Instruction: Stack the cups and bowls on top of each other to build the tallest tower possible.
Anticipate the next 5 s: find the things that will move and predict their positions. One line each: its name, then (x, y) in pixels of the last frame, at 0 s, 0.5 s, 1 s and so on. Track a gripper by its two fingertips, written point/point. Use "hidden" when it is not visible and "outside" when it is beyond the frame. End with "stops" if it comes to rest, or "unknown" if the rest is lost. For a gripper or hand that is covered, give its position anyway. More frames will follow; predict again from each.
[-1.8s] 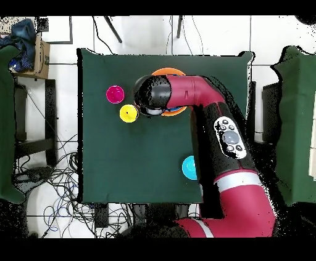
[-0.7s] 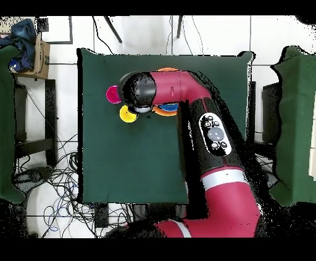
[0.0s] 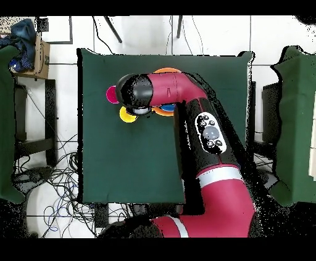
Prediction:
yellow cup: (128, 113) (128, 113) (128, 113) (129, 114) (130, 116) (131, 114) (144, 101) (161, 84) (165, 78) (168, 80) (173, 81)
gripper: (134, 98)/(144, 97) (137, 104)/(147, 103) (136, 109)/(145, 108) (133, 114)/(142, 113) (137, 113)/(137, 113) (140, 112)/(140, 112) (154, 100)/(154, 100) (174, 84)/(174, 84) (178, 78)/(178, 78) (181, 81)/(181, 81) (185, 81)/(185, 81)

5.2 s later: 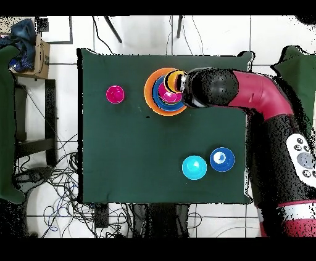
yellow cup: (175, 82) (177, 86) (177, 88) (176, 89) (175, 93) (174, 100) (174, 105) (173, 106) (171, 103) stops
gripper: (187, 82)/(187, 82) (186, 86)/(186, 86) (186, 88)/(186, 88) (186, 87)/(186, 87) (183, 92)/(183, 92) (183, 99)/(183, 99) (182, 105)/(182, 105) (180, 105)/(180, 105) (178, 102)/(179, 102) (177, 97)/(177, 97) (179, 99)/(180, 99)

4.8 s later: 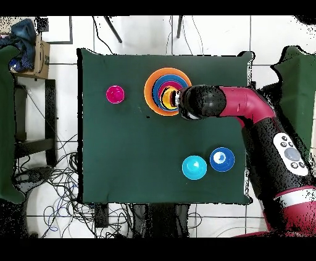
yellow cup: (171, 98) (171, 103) (170, 107) (169, 105) (170, 101) (173, 100) (175, 98) (178, 94) (179, 92) stops
gripper: (179, 97)/(179, 97) (179, 103)/(179, 103) (176, 107)/(176, 107) (176, 103)/(176, 103) (177, 100)/(177, 100) (180, 100)/(180, 100) (183, 98)/(183, 98) (186, 94)/(186, 94) (188, 92)/(188, 92) (187, 92)/(187, 92) (185, 92)/(185, 92)

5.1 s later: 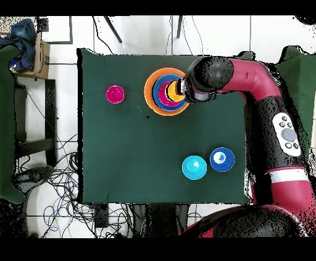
yellow cup: (176, 91) (173, 92) stops
gripper: (184, 92)/(184, 92) (181, 92)/(181, 92) (180, 93)/(180, 93) (178, 94)/(178, 94) (179, 94)/(179, 94) (178, 93)/(179, 93) (181, 93)/(181, 93) (178, 92)/(184, 92) (177, 92)/(187, 92) (177, 92)/(187, 92) (179, 86)/(189, 87)

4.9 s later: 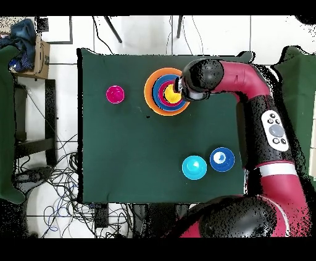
gripper: (179, 88)/(189, 88) (182, 77)/(192, 78) (182, 71)/(193, 72) (170, 64)/(182, 65) (143, 63)/(155, 63) (136, 67)/(149, 66) (146, 72)/(157, 71) (145, 80)/(157, 79) (142, 87)/(153, 85) (139, 80)/(150, 80) (137, 67)/(148, 68)

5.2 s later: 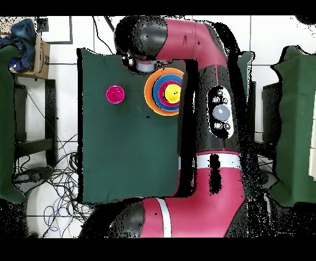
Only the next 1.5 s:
gripper: (138, 60)/(150, 61) (137, 51)/(149, 52) (123, 49)/(136, 50) (122, 55)/(134, 56)

